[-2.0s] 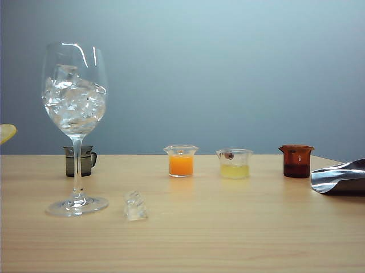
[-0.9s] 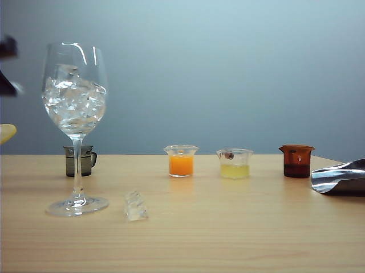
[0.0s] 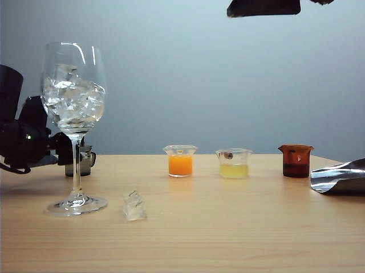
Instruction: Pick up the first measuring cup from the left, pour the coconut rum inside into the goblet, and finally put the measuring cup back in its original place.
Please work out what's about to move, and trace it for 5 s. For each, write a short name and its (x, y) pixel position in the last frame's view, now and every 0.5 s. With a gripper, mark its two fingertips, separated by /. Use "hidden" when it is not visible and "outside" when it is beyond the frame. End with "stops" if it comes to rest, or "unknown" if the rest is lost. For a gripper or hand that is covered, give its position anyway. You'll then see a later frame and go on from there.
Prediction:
smoky gray measuring cup: (79, 161) (79, 161) (79, 161) (78, 161) (75, 159) (71, 155) (68, 120) (51, 77) (36, 49) (42, 36) (47, 34)
robot's left gripper: (58, 159)/(82, 158) (62, 161)/(96, 159) (65, 167)/(98, 165) (66, 162)/(99, 160) (72, 161)/(93, 159) (75, 158)/(96, 156) (76, 124)/(96, 122) (66, 82)/(87, 78) (52, 59)/(72, 57) (64, 49)/(80, 45) (70, 47)/(82, 48)
robot's right gripper: (231, 17)/(231, 17) (229, 27)/(229, 27) (230, 33)/(230, 33) (231, 37)/(231, 37) (231, 37)/(231, 37) (230, 32)/(230, 32) (229, 26)/(229, 26) (235, 1)/(235, 1) outside outside outside

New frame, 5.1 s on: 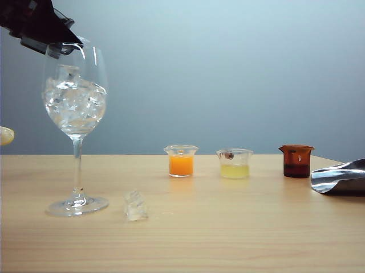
smoky gray measuring cup: (47, 34) (51, 31) (55, 27) (59, 25) (67, 23) (62, 21) (58, 21) (61, 16) (61, 14) (60, 13) (60, 10)
robot's left gripper: (73, 45)/(83, 46) (81, 37)/(88, 43) (82, 34)/(87, 45) (87, 31)/(91, 44) (94, 30)/(97, 47) (87, 28)/(89, 45) (84, 31)/(84, 49) (85, 22)/(85, 41) (85, 21)/(84, 42) (84, 20)/(82, 42) (84, 15)/(81, 39)

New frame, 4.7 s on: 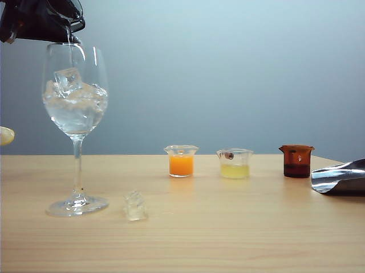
smoky gray measuring cup: (59, 12) (61, 9) (64, 7) (68, 5) (68, 6) (67, 8) (61, 14) (64, 44) (78, 91) (89, 136) (99, 151)
robot's left gripper: (84, 18)/(80, 42) (85, 13)/(81, 38) (96, 9)/(89, 36) (97, 10)/(88, 37) (96, 11)/(87, 38) (93, 13)/(88, 38) (84, 19)/(93, 35) (74, 57)/(90, 59) (89, 98)/(105, 98) (100, 139)/(115, 139) (110, 154)/(125, 155)
robot's right gripper: outside outside outside outside outside outside outside (195, 10)/(195, 10) (189, 21)/(189, 21) (192, 24)/(192, 24) (191, 35)/(191, 35)

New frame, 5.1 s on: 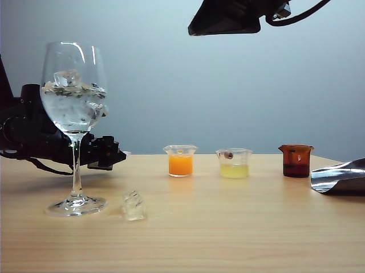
smoky gray measuring cup: (100, 154) (102, 160) (103, 161) stops
robot's left gripper: (111, 155)/(126, 156) (108, 160)/(134, 161) (107, 161)/(134, 160) (100, 158)/(128, 154) (82, 178)/(114, 170) (77, 186)/(80, 186) (60, 123)/(62, 123) outside outside outside outside
robot's right gripper: (192, 35)/(192, 35) (192, 35)/(192, 35) (192, 35)/(192, 35) (195, 24)/(195, 24) outside outside outside (338, 16)/(338, 16) outside outside outside

